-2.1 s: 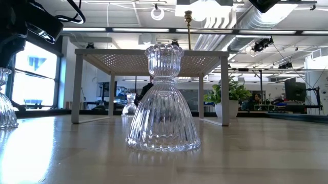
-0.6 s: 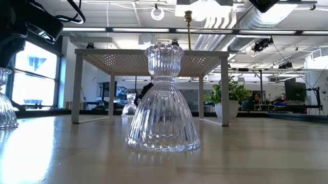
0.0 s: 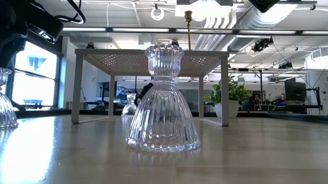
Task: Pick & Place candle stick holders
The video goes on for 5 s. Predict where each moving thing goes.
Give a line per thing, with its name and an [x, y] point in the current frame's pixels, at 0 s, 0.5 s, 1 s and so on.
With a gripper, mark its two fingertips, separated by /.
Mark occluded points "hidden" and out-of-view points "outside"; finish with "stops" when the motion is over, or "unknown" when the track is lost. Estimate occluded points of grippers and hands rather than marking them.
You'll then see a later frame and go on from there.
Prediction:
robot's right gripper: [260, 1]/[259, 2] [260, 1]/[259, 2] outside outside outside outside outside outside outside outside outside

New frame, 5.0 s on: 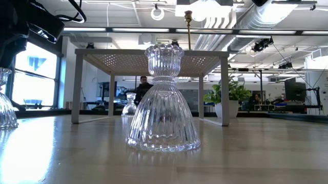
robot's left gripper: [1, 77]/outside [1, 77]/outside [1, 77]/outside outside outside outside outside outside outside outside outside
robot's right gripper: outside outside stops

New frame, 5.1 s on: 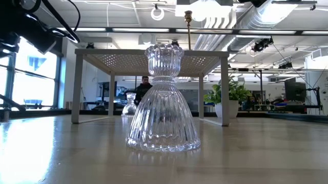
ribbed glass candlestick holder: hidden [0, 89] [2, 53] [5, 25] [8, 22] [30, 20] [58, 19] [88, 4] [104, 15] [111, 24] [115, 31]
robot's left gripper: outside outside outside outside outside [23, 14]/[11, 4] [55, 16]/[47, 7] outside [94, 7]/outside [103, 19]/[102, 12] [106, 27]/[107, 21]

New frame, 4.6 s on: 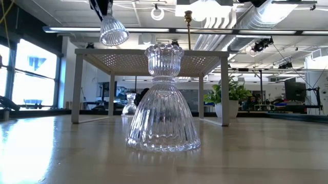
ribbed glass candlestick holder: [112, 26] [115, 32] [115, 42] [116, 49] [116, 52] stops
robot's left gripper: [104, 21]/[103, 14] [107, 29]/[108, 23] [108, 38]/[110, 34] [112, 44]/[113, 41] [112, 48]/[113, 45] [113, 49]/[115, 44] [116, 49]/[119, 44] [120, 49]/[122, 45] [126, 49]/[129, 45] [134, 47]/[137, 42] [146, 18]/[147, 8]

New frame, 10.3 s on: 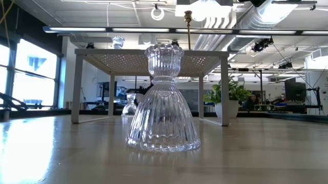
tall brass candlestick holder: hidden hidden hidden hidden hidden hidden hidden hidden [24, 46] [94, 43] [139, 34]

